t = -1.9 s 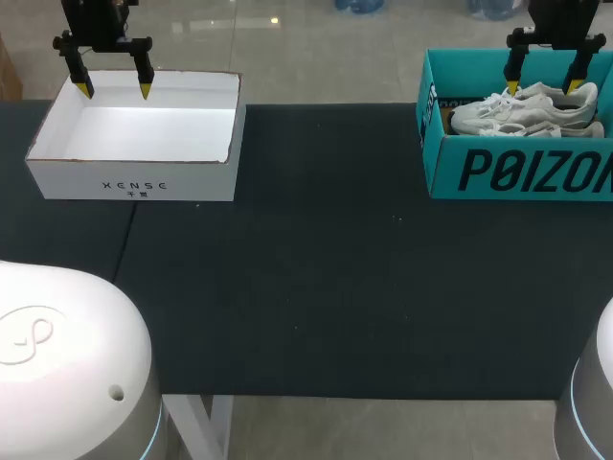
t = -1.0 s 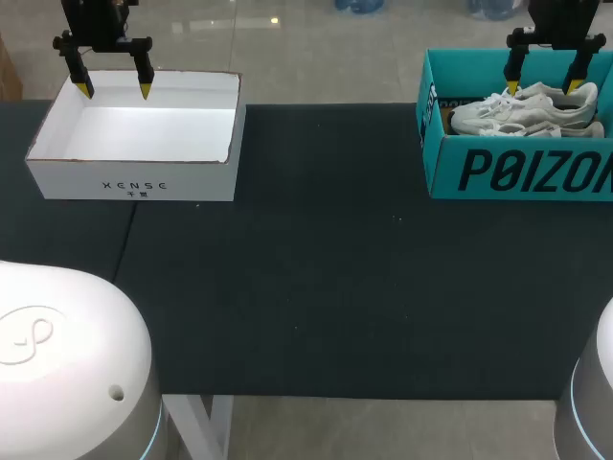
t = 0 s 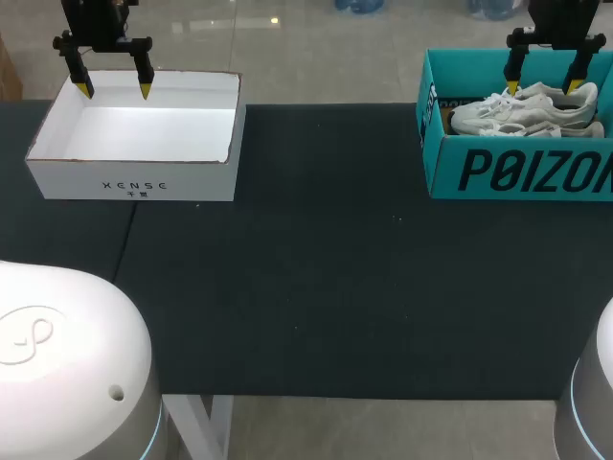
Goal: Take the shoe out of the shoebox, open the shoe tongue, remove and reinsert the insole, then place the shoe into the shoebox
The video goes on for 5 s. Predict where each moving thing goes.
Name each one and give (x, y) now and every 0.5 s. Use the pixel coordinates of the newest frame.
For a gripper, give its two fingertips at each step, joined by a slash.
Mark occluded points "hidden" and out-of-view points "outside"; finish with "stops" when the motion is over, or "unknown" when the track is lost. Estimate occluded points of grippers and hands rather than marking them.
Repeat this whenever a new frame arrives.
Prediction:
white sneaker: (530, 147) (530, 147) (530, 147) (530, 147) (530, 147) (530, 147) (530, 147) (530, 147) (533, 142) (539, 135) (545, 128)
right gripper: (512, 96)/(567, 95) (521, 101)/(577, 99) (544, 110)/(592, 109) (575, 123)/(609, 123) (581, 130)/(611, 130) (580, 135)/(611, 136) (579, 139)/(611, 140) (578, 140)/(611, 141) (585, 133)/(611, 134) (596, 121)/(611, 122) (608, 108)/(611, 109)

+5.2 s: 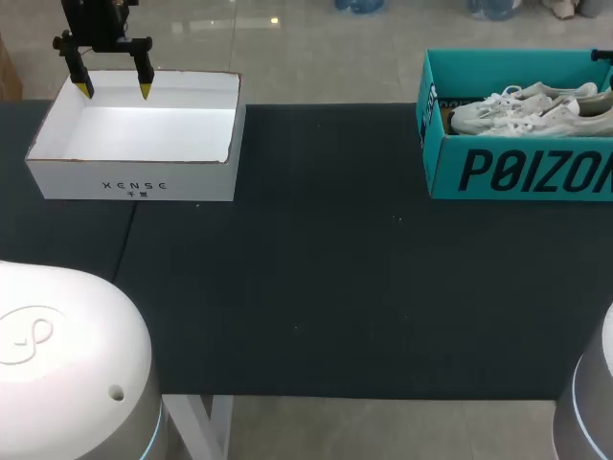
white sneaker: (548, 126) (538, 110) (527, 95) (511, 90) (487, 99) (462, 108) (435, 128) (417, 151) (415, 156) (410, 163) (411, 164)
right gripper: (611, 103)/(611, 104) (608, 81)/(610, 82) (603, 59)/(607, 59) (591, 50)/(598, 51) (570, 61)/(579, 63) (549, 73)/(559, 74) (525, 95)/(536, 97) (507, 121)/(518, 123) (505, 125)/(517, 129) (501, 128)/(514, 132) (502, 134)/(514, 138)

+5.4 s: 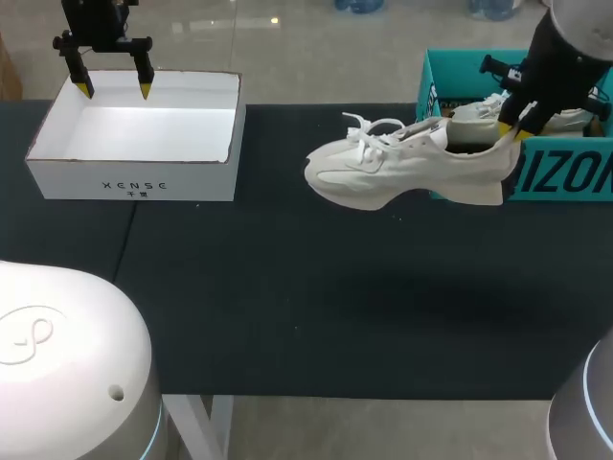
white sneaker: (412, 165) (409, 166) (400, 202) (390, 243) (381, 272) (372, 286) stops
right gripper: (502, 138)/(514, 142) (500, 141)/(513, 144) (486, 182)/(497, 185) (471, 225)/(481, 229) (459, 259)/(468, 263) (448, 276)/(456, 280) (434, 260)/(469, 277) (439, 262)/(480, 266) (448, 270)/(488, 254) (467, 277)/(489, 241) (487, 288)/(492, 238)

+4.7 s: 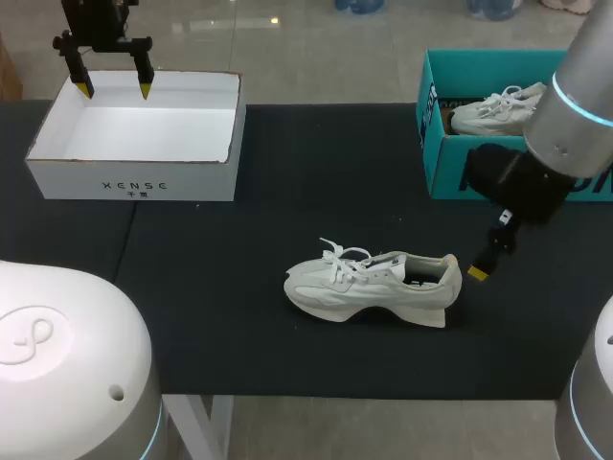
right gripper: (475, 280)/(489, 235) (492, 293)/(490, 241) (496, 294)/(489, 241) (497, 289)/(489, 235) (509, 299)/(501, 244) (517, 314)/(513, 258) (503, 312)/(504, 260) (499, 315)/(498, 264) (478, 311)/(476, 262) (454, 307)/(454, 259) (444, 309)/(445, 263)

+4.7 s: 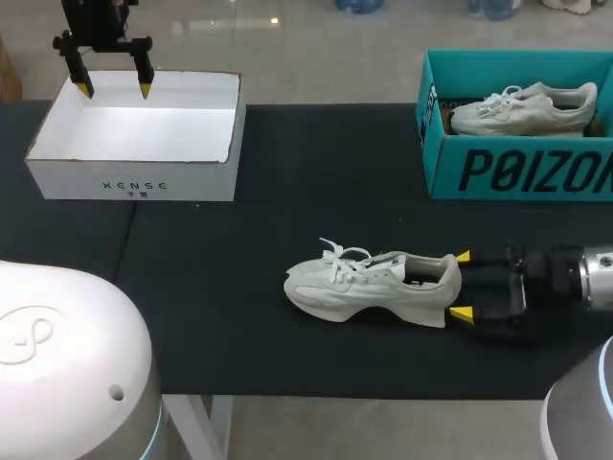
left gripper: (90, 99)/(146, 100) (90, 99)/(146, 100) (90, 99)/(146, 100) (90, 99)/(146, 100) (98, 106)/(154, 108) (118, 124)/(175, 127) (154, 183)/(214, 190) (177, 228)/(239, 237) (231, 250)/(292, 261) (284, 274)/(347, 284) (331, 287)/(395, 293)
right gripper: (449, 309)/(449, 262) (440, 310)/(442, 263) (434, 311)/(436, 267) (431, 311)/(433, 273) stops

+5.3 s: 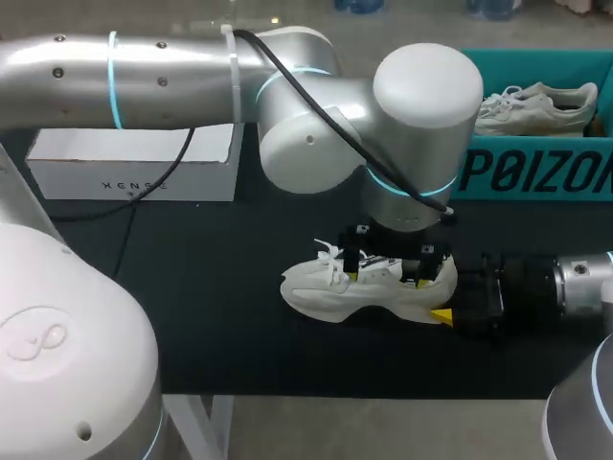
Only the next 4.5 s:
left gripper: (355, 283)/(418, 289) (366, 268)/(425, 273) (360, 271)/(414, 279) (368, 272)/(394, 275) (345, 257)/(353, 258) (337, 254)/(342, 255) (335, 255)/(340, 256) (327, 256)/(340, 256) (316, 242)/(354, 249) (304, 222)/(360, 241)

